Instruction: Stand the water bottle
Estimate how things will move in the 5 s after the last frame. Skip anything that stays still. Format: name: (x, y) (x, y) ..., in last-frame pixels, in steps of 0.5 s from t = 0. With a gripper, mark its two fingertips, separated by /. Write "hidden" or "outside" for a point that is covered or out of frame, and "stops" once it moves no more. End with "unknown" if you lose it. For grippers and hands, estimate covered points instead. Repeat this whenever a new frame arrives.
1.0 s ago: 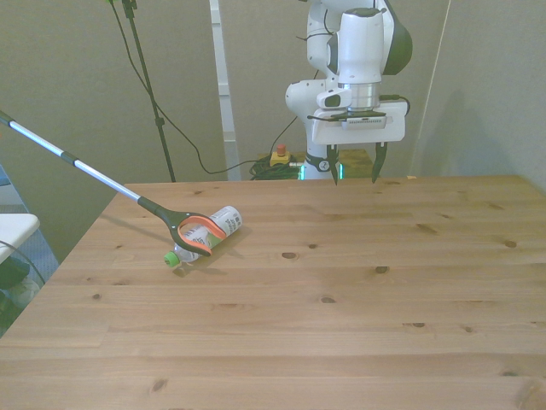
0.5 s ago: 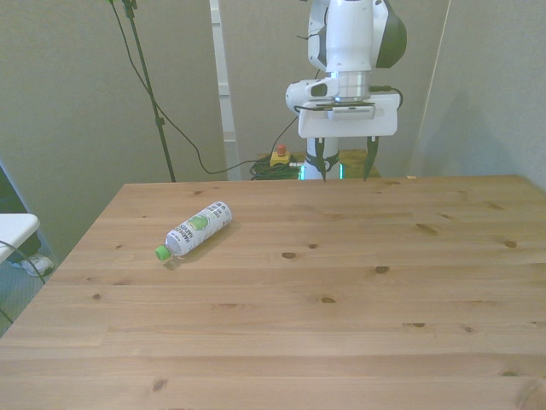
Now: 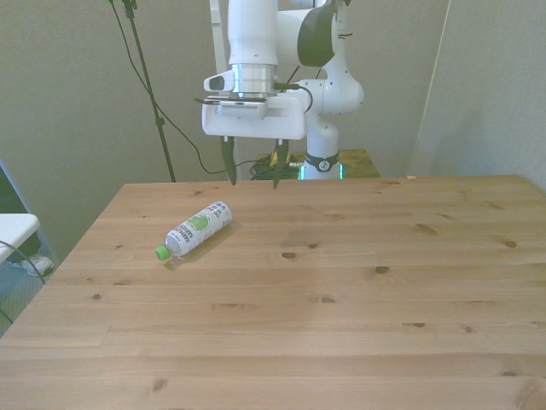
white bottle with green cap: (197, 229) (197, 229) (197, 229) (197, 229) (197, 229) (197, 229) (200, 230) (209, 229) (233, 222) (282, 229) (324, 264)
robot gripper: (234, 184)/(275, 188) (167, 213)/(202, 222) (143, 225)/(174, 237) (144, 240)/(173, 252) (147, 251)/(174, 264) (154, 257)/(175, 266) (161, 257)/(173, 261) (171, 237)/(185, 240) (199, 210)/(218, 212) (258, 200)/(284, 204) (308, 231)/(336, 238)

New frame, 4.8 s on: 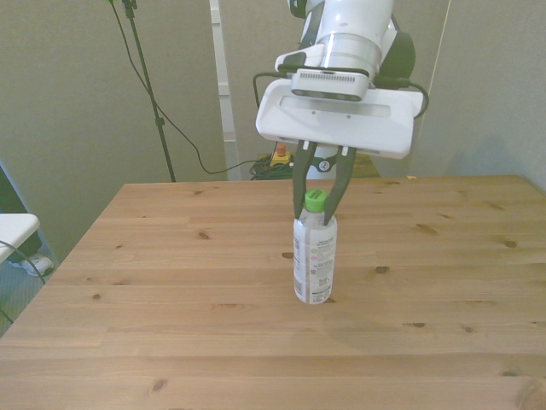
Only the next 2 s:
white bottle with green cap: (315, 253) (339, 282) (334, 288) (331, 282) (327, 277)
robot gripper: (297, 219)/(325, 225) (326, 250)/(353, 258) (320, 258)/(346, 266) (310, 246)/(345, 256) (300, 235)/(344, 247)

